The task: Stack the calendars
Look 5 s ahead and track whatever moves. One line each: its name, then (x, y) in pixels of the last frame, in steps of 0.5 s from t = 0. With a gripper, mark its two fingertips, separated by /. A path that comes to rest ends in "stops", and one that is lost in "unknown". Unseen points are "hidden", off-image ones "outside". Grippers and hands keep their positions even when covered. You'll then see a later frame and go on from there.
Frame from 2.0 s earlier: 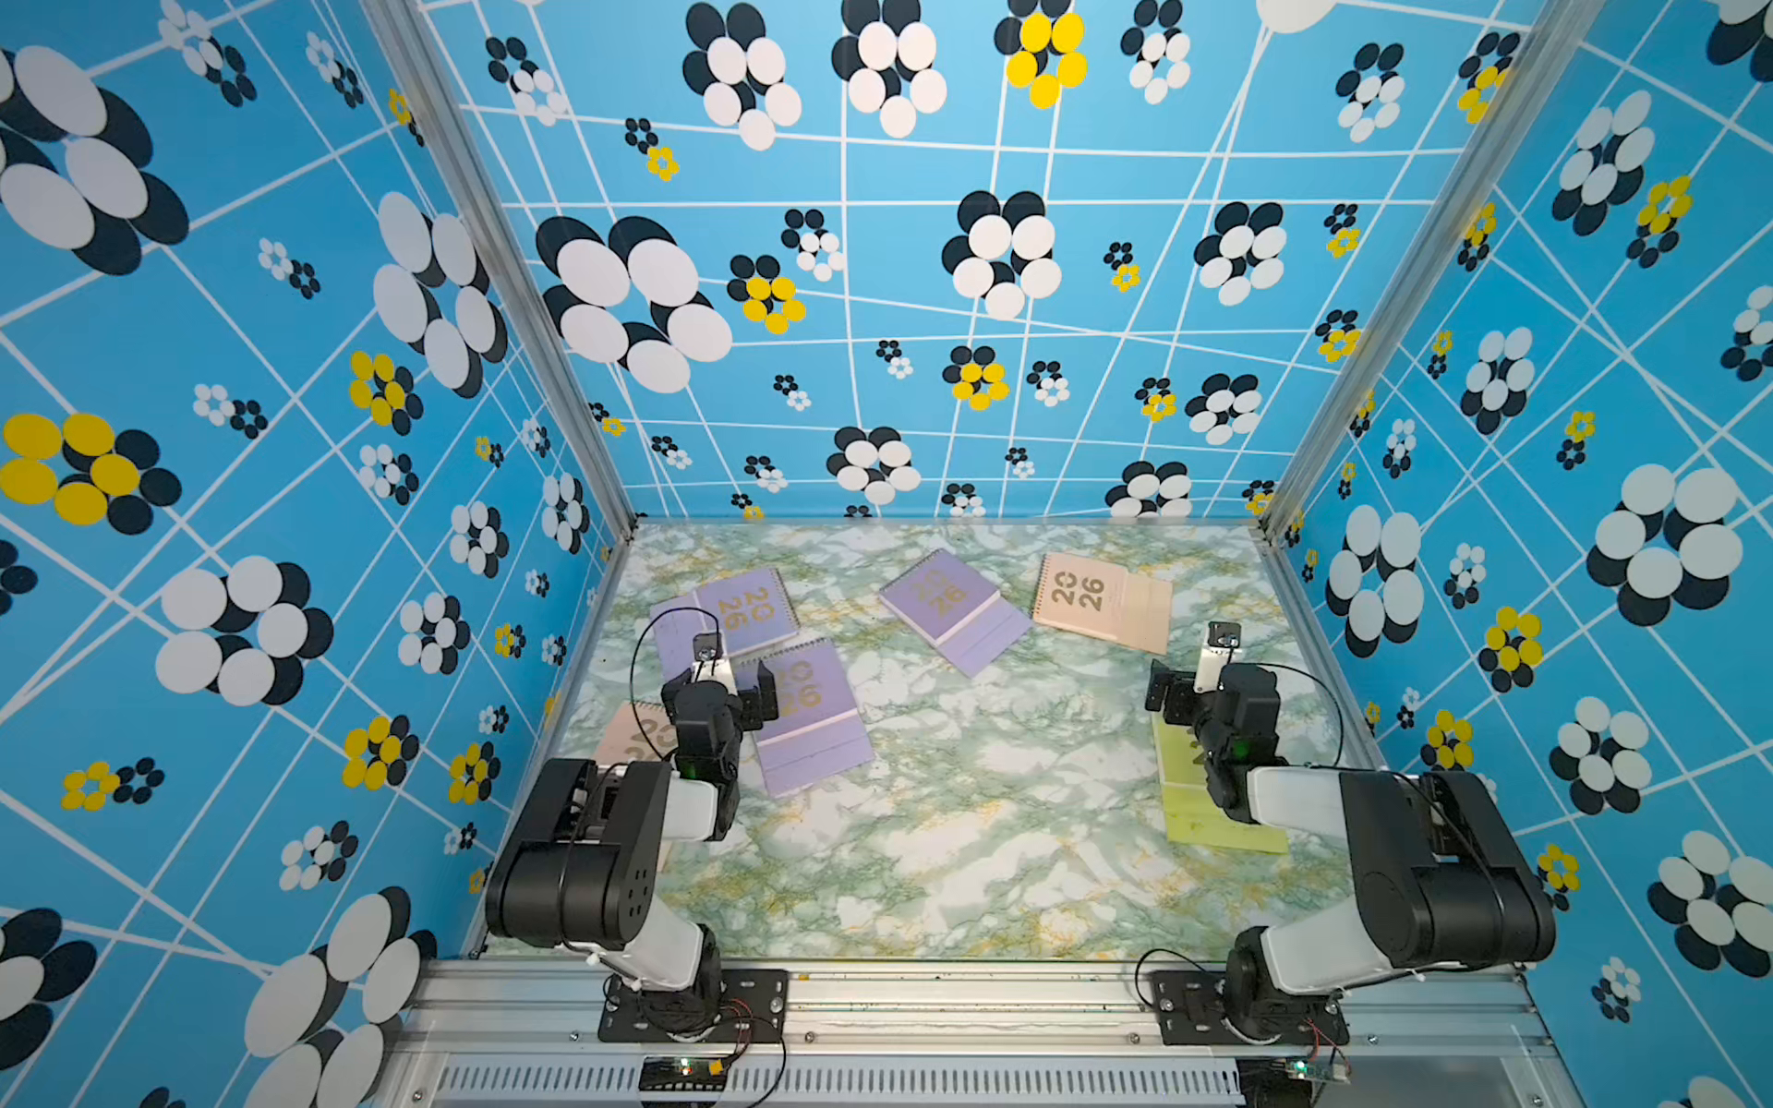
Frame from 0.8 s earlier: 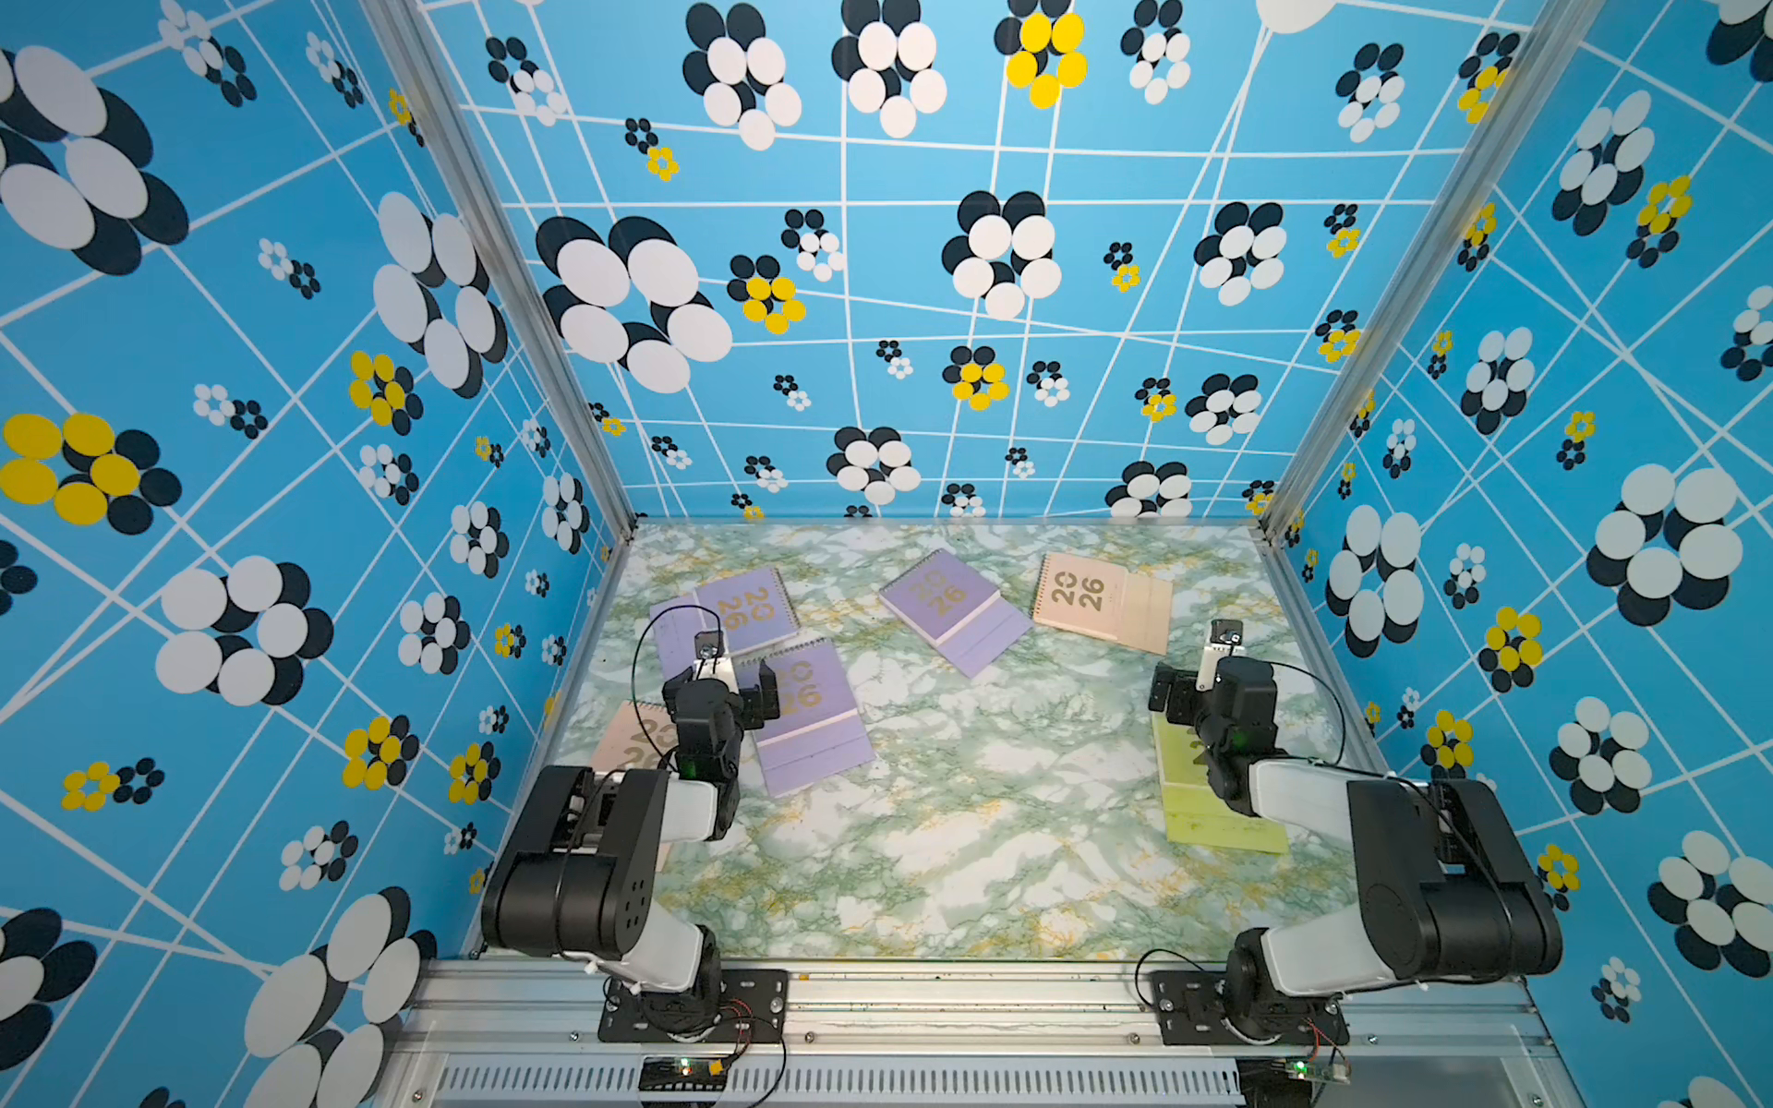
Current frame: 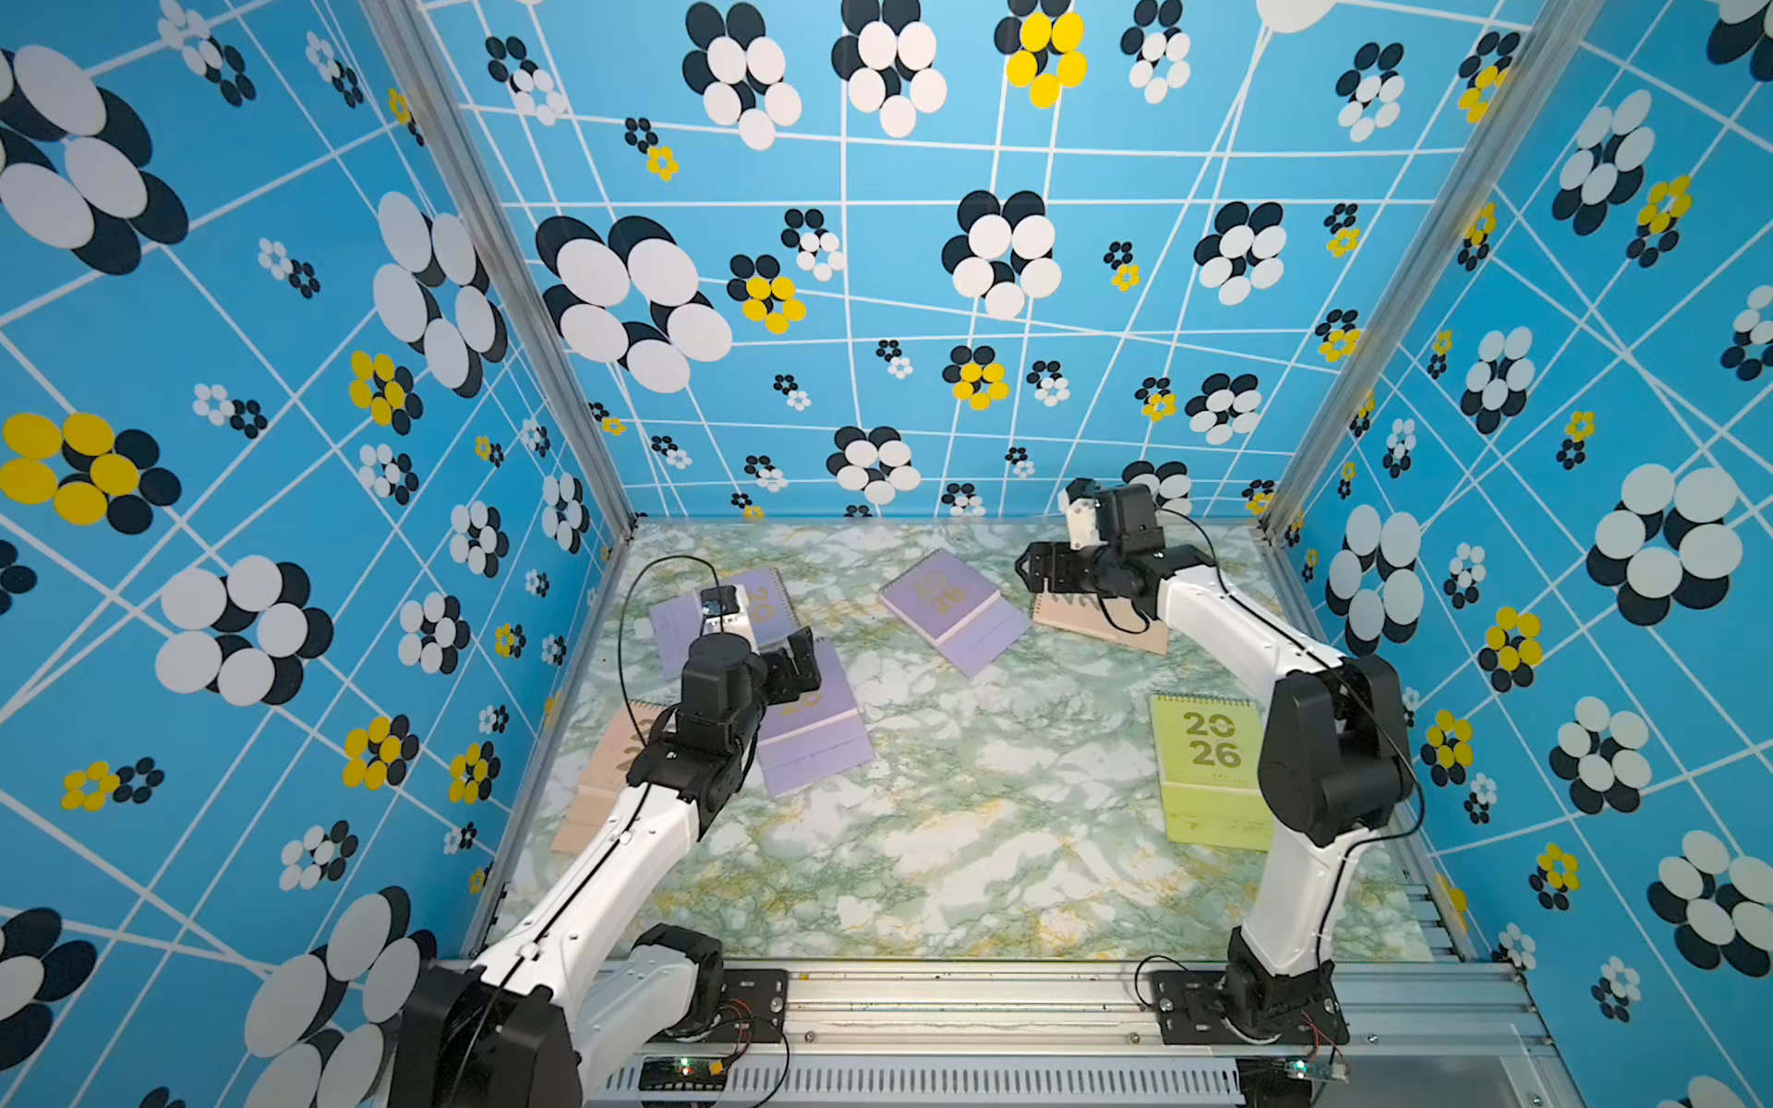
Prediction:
purple 2026 calendar: (956, 609) (956, 609) (956, 609) (954, 612) (946, 617) (939, 622) (939, 624) (941, 633) (946, 655) (950, 679) (950, 679)
robot's left gripper: (739, 644)/(808, 632) (774, 665)/(842, 651) (796, 666)/(860, 649) (834, 648)/(892, 629) (861, 631)/(913, 609) (874, 638)/(922, 615) (891, 640)/(934, 617) (893, 643)/(935, 620) (901, 683)/(946, 663) stops
robot's right gripper: (1018, 565)/(1068, 566) (975, 575)/(1019, 576) (963, 571)/(1006, 574) (959, 589)/(1002, 592) (954, 607)/(994, 608) (945, 635)/(987, 635) (950, 644)/(991, 645) (949, 649)/(990, 650) (958, 685)/(1001, 686) (973, 679)/(1017, 682) (966, 671)/(1008, 673)

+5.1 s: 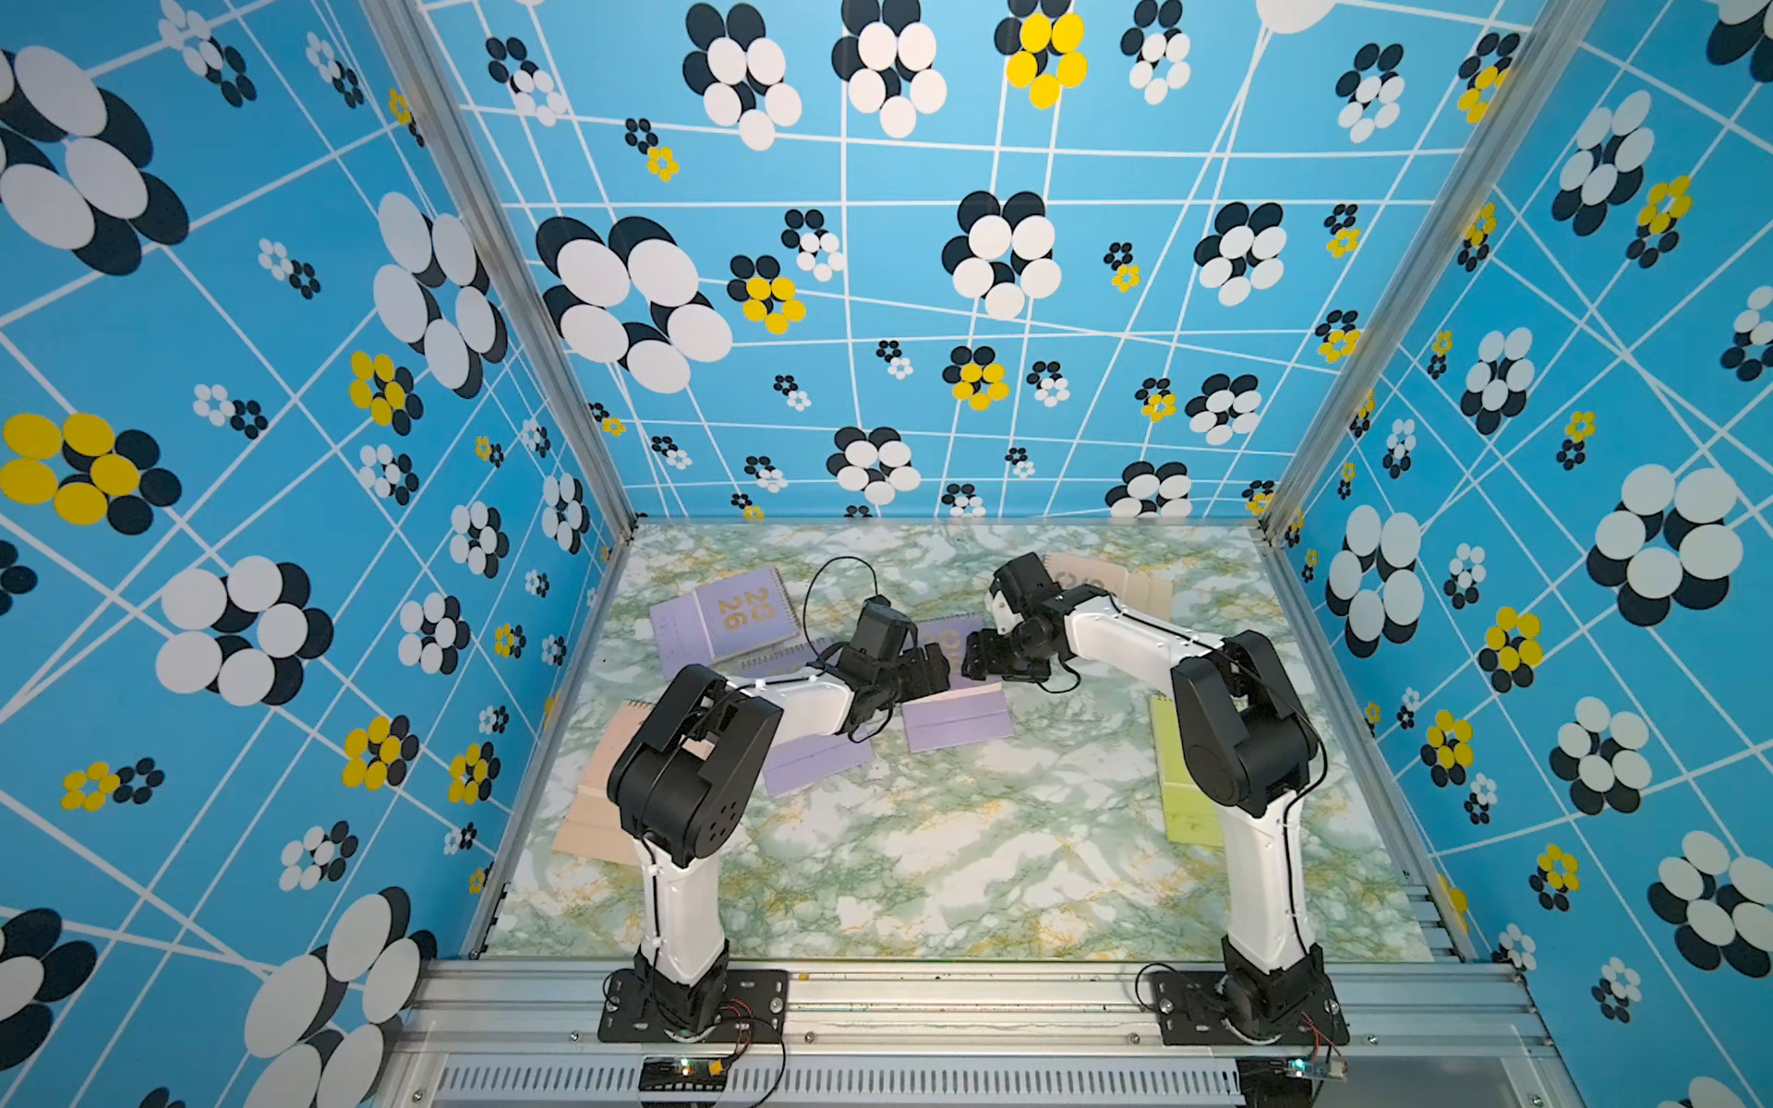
robot's left gripper: (896, 679)/(947, 666) (894, 673)/(942, 659) (896, 672)/(941, 657) (898, 675)/(941, 662) (897, 678)/(935, 667) (917, 656)/(948, 649) (931, 669)/(949, 664) (930, 667)/(948, 662) (934, 662)/(950, 657) (946, 653)/(958, 649) (947, 647)/(958, 643)

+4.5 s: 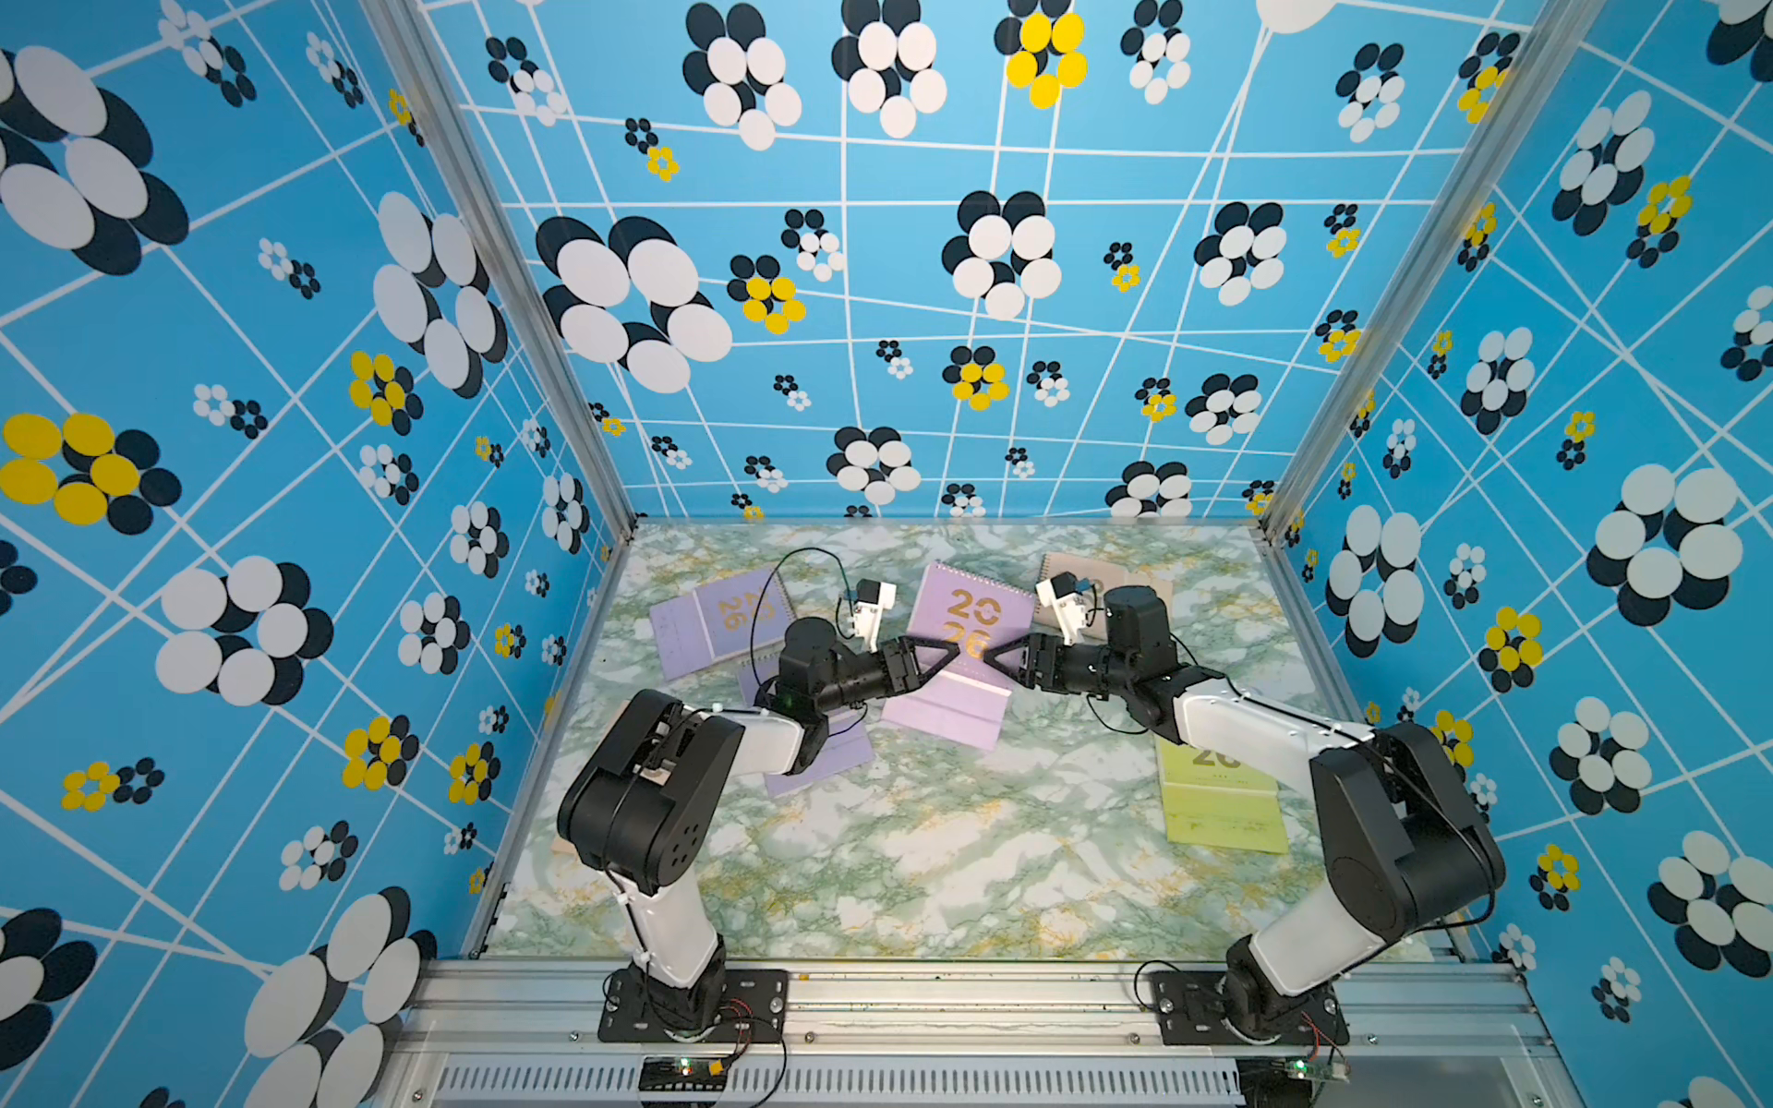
purple 2026 calendar: (958, 656) (967, 653) (975, 649) (983, 645) (983, 698) (983, 750) (979, 783) stops
robot's left gripper: (946, 653)/(958, 649) (947, 647)/(958, 643) (941, 647)/(953, 642) (927, 630)/(946, 628) (901, 626)/(941, 639) (891, 664)/(941, 681) (910, 696)/(959, 716) stops
robot's right gripper: (986, 656)/(1005, 661) (980, 649)/(987, 652) (976, 642)/(979, 643) (1007, 639)/(1010, 640) (1035, 708)/(1039, 709) (1015, 764)/(1019, 766) (997, 774)/(1001, 776) (990, 770)/(995, 772) (996, 775)/(1010, 780) (1005, 781)/(1028, 788) (1001, 774)/(1033, 783)

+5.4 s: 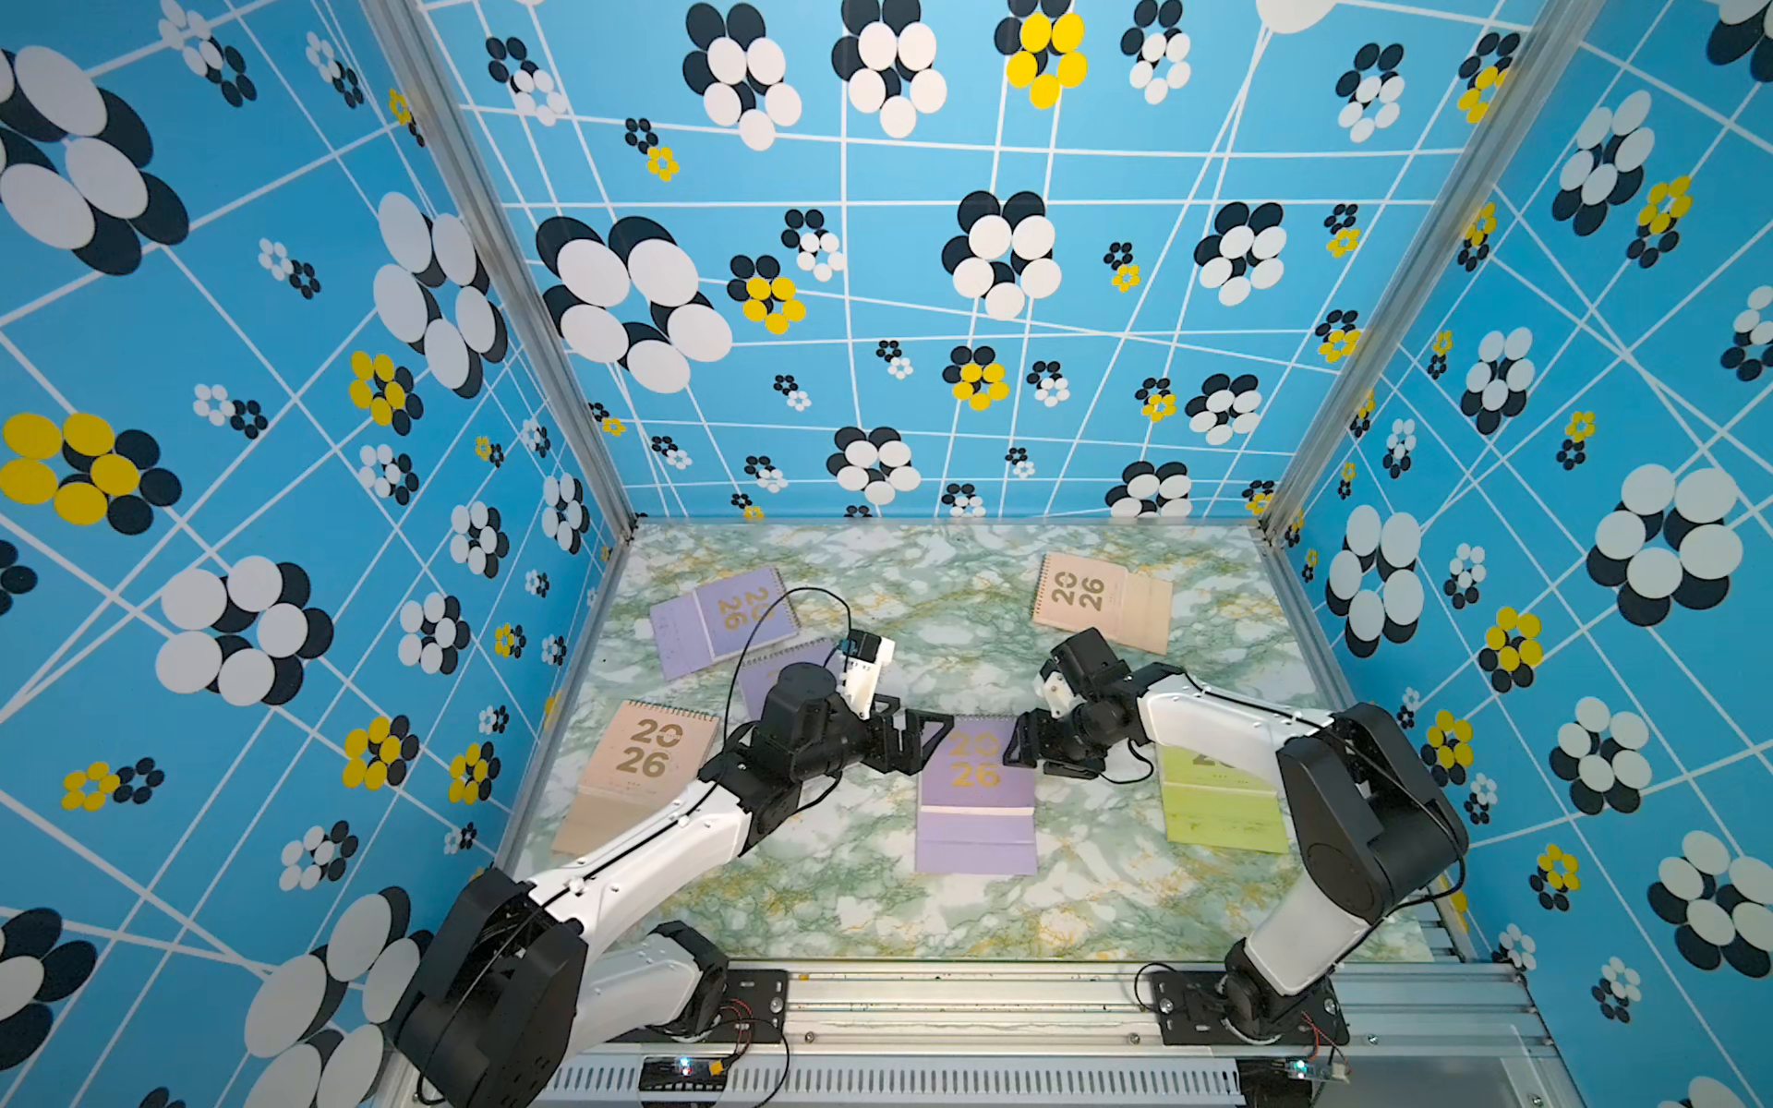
peach 2026 calendar: (1103, 601) (1103, 601) (1103, 601) (1103, 601) (1103, 601) (1085, 598) (1068, 596) stops
robot's left gripper: (901, 703)/(951, 721) (891, 702)/(944, 722) (879, 688)/(935, 705) (874, 683)/(932, 699) (872, 679)/(930, 696) stops
robot's right gripper: (1006, 760)/(1045, 769) (1068, 605)/(1119, 626) (1102, 557)/(1156, 581) (1120, 591)/(1173, 617) (1117, 608)/(1170, 635) (1096, 616)/(1148, 642) (1041, 635)/(1095, 655) (1075, 578)/(1129, 602) stops

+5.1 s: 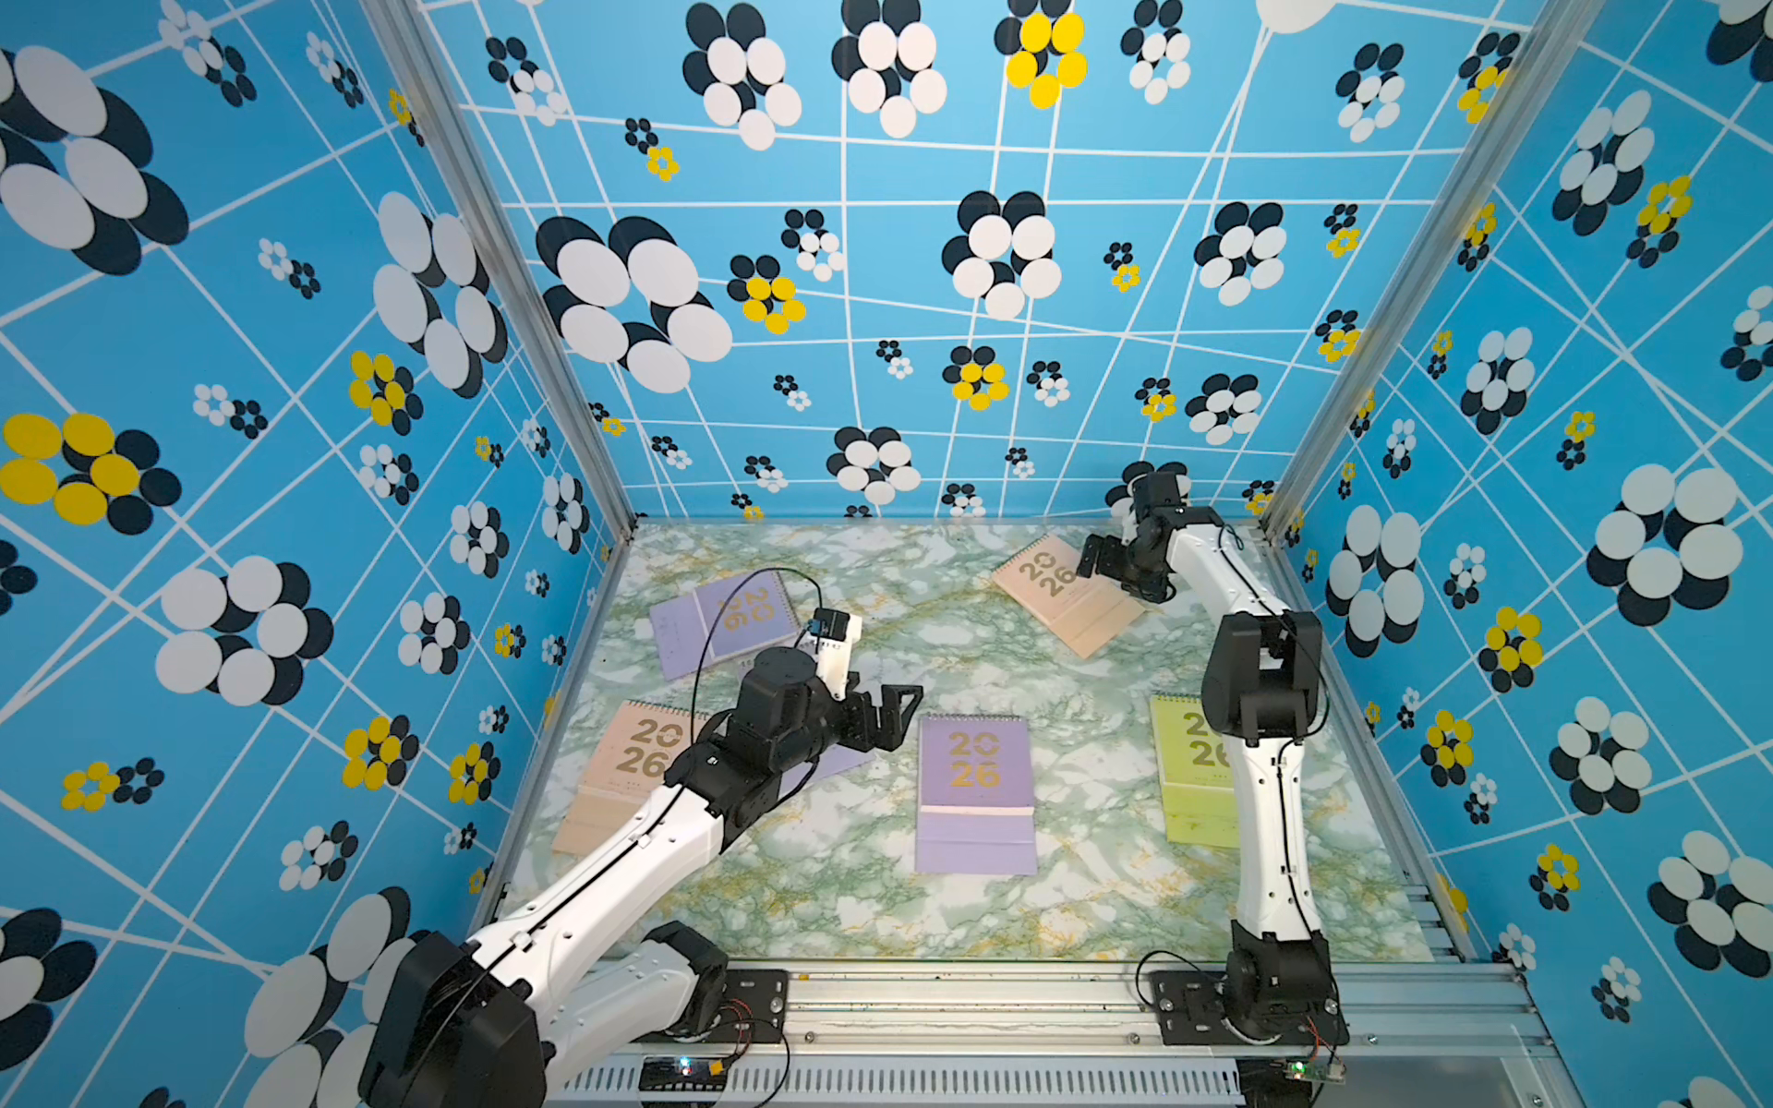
peach 2026 calendar: (1067, 596) (1067, 596) (1053, 600) (1041, 604) (1036, 607) (1036, 607) (1032, 607) (1014, 607) (999, 609) (986, 626) (985, 626)
robot's left gripper: (859, 677)/(920, 691) (859, 676)/(919, 690) (859, 678)/(920, 690) (879, 667)/(939, 671) (925, 632)/(981, 631) (943, 615)/(997, 611) (954, 611)/(1007, 604) (954, 610)/(1005, 601) (952, 613)/(998, 602) (940, 634)/(987, 622) (927, 624)/(976, 612)
robot's right gripper: (1080, 572)/(1131, 591) (1079, 571)/(1130, 590) (1069, 585)/(1120, 604) (1040, 607)/(1091, 624) (1038, 612)/(1089, 630) (1037, 589)/(1087, 606) (1028, 586)/(1077, 599) (1008, 595)/(1055, 604) (996, 601)/(1042, 609) (986, 610)/(1032, 619) (986, 612)/(1031, 620)

